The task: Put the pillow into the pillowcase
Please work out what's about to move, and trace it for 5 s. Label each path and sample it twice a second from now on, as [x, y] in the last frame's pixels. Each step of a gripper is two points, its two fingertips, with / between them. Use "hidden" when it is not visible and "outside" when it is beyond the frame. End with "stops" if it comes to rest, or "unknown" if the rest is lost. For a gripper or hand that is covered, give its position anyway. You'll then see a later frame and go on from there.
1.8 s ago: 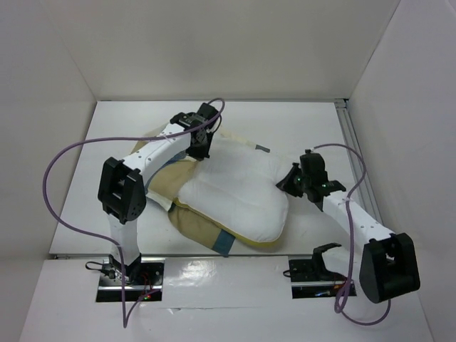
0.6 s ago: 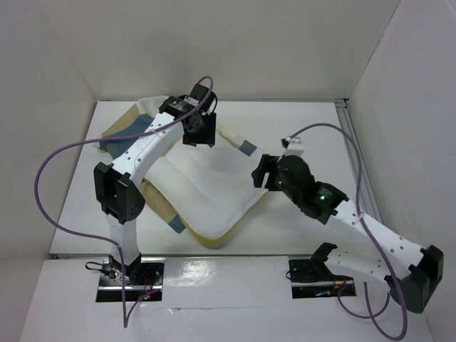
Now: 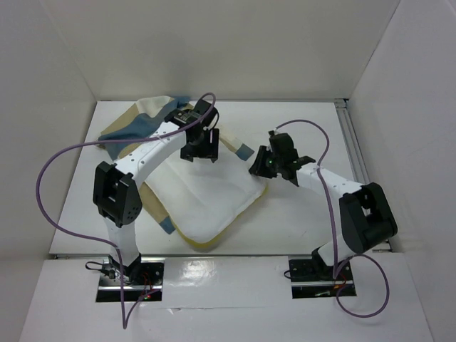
white pillow with yellow edge: [201, 188] [178, 198] [177, 194] [178, 184] [173, 172] [176, 172] [181, 175] [199, 186] [204, 185] [211, 184] [234, 184]
blue, tan and cream checked pillowcase: [165, 151] [158, 145] [158, 146] [157, 149] [189, 149] [223, 143] [227, 148] [224, 146] [221, 145] [220, 145] [225, 144]
robot's left gripper: [193, 160]/[213, 161] [190, 170]/[213, 171] [198, 169]/[198, 169] [192, 162]/[192, 162] [177, 123]/[177, 123] [192, 149]/[192, 149] [184, 130]/[184, 130] [226, 163]/[226, 163] [204, 155]/[224, 156] [157, 172]/[174, 168] [191, 179]/[209, 177]
robot's right gripper: [248, 172]/[253, 173] [240, 168]/[258, 172] [223, 157]/[242, 156] [219, 164]/[219, 164] [215, 169]/[215, 169] [229, 196]/[229, 196] [203, 181]/[203, 181] [252, 209]/[253, 209] [256, 183]/[276, 182] [236, 193]/[236, 193] [272, 166]/[291, 170]

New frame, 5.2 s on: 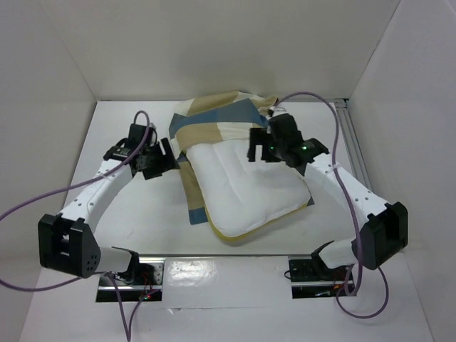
white pillow with yellow edge: [246, 184] [246, 183] [250, 179] [253, 183] [254, 180] [251, 171] [241, 168] [231, 175] [223, 169] stops
blue, tan and cream checked pillowcase: [228, 144] [227, 143] [223, 142] [219, 147] [220, 145] [216, 144] [196, 149] [172, 160] [158, 166] [151, 164] [150, 164]
robot's left gripper: [163, 174]/[180, 167] [163, 196]/[177, 187] [176, 195]/[193, 187] [184, 180]/[199, 176] [194, 174]/[205, 175] [206, 172]/[206, 172] [202, 171]/[202, 171] [206, 155]/[206, 155] [202, 217]/[202, 217] [183, 173]/[200, 173] [153, 189]/[174, 185]
robot's right gripper: [248, 155]/[271, 155] [209, 176]/[209, 176] [219, 162]/[219, 162] [221, 165]/[221, 165] [223, 163]/[223, 163] [225, 161]/[225, 161] [215, 156]/[215, 156] [209, 126]/[209, 126] [199, 189]/[199, 189] [195, 178]/[210, 175] [254, 169]/[273, 174]

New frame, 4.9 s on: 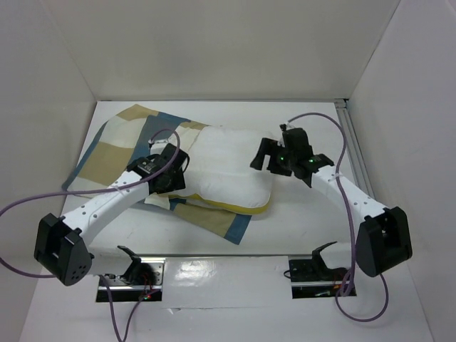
white pillow with yellow edge: [222, 169] [221, 170] [226, 142] [218, 184] [217, 192] [218, 192] [216, 187] [216, 176] [216, 170] [216, 165] [214, 155]
blue, tan and cream checked pillowcase: [150, 164] [150, 164] [174, 178] [171, 182] [170, 182] [170, 182] [172, 177] [179, 162] [184, 151] [183, 149] [182, 145]
robot's left gripper: [154, 188]/[176, 184] [168, 185]/[168, 185] [221, 157]/[221, 157] [198, 171]/[218, 174] [197, 147]/[213, 148] [196, 149]/[204, 150] [225, 147]/[225, 147] [236, 137]/[238, 137] [171, 160]/[192, 157] [163, 215]/[181, 207] [181, 208]/[198, 202]
robot's right gripper: [250, 165]/[269, 169] [254, 187]/[258, 188] [251, 140]/[251, 140] [237, 216]/[254, 215] [257, 169]/[278, 173] [256, 176]/[272, 183] [254, 165]/[254, 165] [250, 177]/[250, 177] [227, 160]/[250, 154] [214, 190]/[214, 190] [211, 166]/[211, 166]

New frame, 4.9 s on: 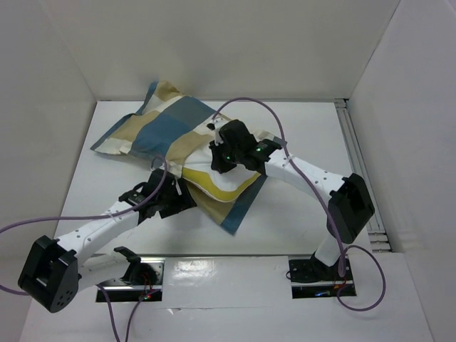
white pillow with yellow edge: [214, 155] [214, 155] [215, 155] [216, 152] [218, 144] [219, 135] [213, 176] [212, 181] stops
blue, tan and cream checked pillowcase: [182, 145] [182, 145] [182, 144] [180, 144] [175, 144] [169, 144] [171, 173] [171, 177] stops
robot's left gripper: [178, 211]/[195, 204] [190, 208]/[205, 203] [197, 202]/[204, 199] [205, 192]/[205, 192] [219, 173]/[219, 173] [231, 155]/[231, 155] [207, 178]/[220, 178] [205, 145]/[224, 145] [205, 142]/[221, 144] [205, 141]/[213, 142] [203, 139]/[203, 139]
robot's right gripper: [212, 167]/[212, 167] [211, 166]/[211, 166] [210, 166]/[210, 166] [209, 157]/[209, 157] [202, 149]/[202, 149] [213, 112]/[213, 112] [211, 197]/[225, 193] [252, 164]/[267, 170] [246, 167]/[260, 176] [245, 171]/[257, 178] [250, 174]/[250, 174]

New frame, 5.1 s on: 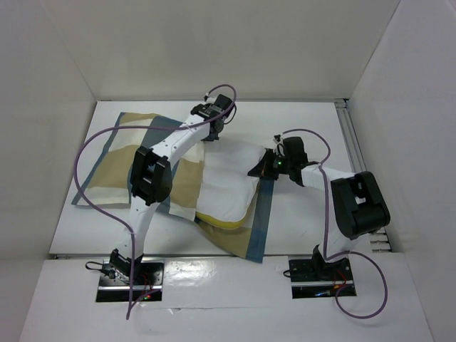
white pillow with yellow edge: [212, 180] [208, 156] [190, 172] [204, 165] [212, 167] [212, 167] [212, 167] [212, 164] [200, 153] [192, 171] [187, 190]
blue, tan and cream checked pillowcase: [170, 177] [171, 150] [161, 145] [190, 164] [194, 161] [194, 161] [194, 161] [194, 160] [191, 163] [172, 179] [163, 201]
robot's left gripper: [202, 139]/[202, 139] [218, 121]/[218, 121] [234, 154]/[234, 154] [240, 136]/[240, 136] [210, 155]/[231, 158] [186, 180]/[205, 185] [186, 178]/[196, 179] [197, 171]/[197, 171] [210, 172]/[210, 172] [219, 186]/[219, 186] [201, 166]/[222, 168]
robot's right gripper: [250, 174]/[250, 174] [239, 148]/[239, 148] [226, 183]/[226, 183] [237, 163]/[237, 163] [248, 166]/[263, 171] [247, 181]/[262, 188] [225, 199]/[240, 204] [230, 195]/[230, 195] [223, 182]/[223, 182] [225, 172]/[225, 172] [231, 187]/[243, 189]

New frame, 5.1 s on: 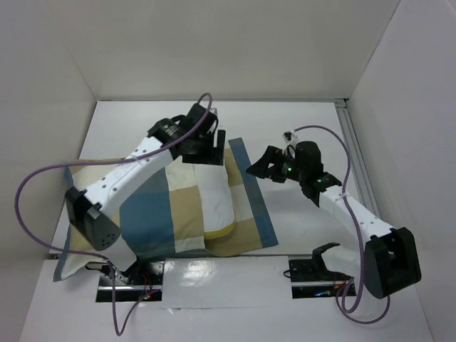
white pillow with yellow edge: [185, 195] [185, 195] [185, 195] [185, 195] [185, 195] [185, 196] [185, 195] [174, 161] [199, 161] [209, 160] [199, 161]
blue, tan and cream checked pillowcase: [161, 207] [161, 207] [161, 207] [161, 207] [161, 207] [161, 207] [164, 205] [182, 169] [191, 168] [196, 165] [191, 170]
robot's left gripper: [200, 162]/[222, 163] [174, 152]/[194, 148] [180, 152]/[200, 150] [181, 149]/[200, 147] [191, 157]/[210, 157] [198, 172]/[221, 174] [210, 185]/[210, 185] [181, 144]/[181, 144] [208, 152]/[208, 152] [211, 155]/[233, 158] [206, 162]/[219, 165]
robot's right gripper: [246, 171]/[259, 174] [242, 151]/[256, 154] [232, 163]/[246, 163] [232, 163]/[246, 163] [236, 166]/[254, 166] [233, 172]/[233, 172] [238, 174]/[238, 174] [268, 127]/[268, 127] [289, 155]/[289, 155] [293, 155]/[293, 155] [291, 145]/[306, 154]

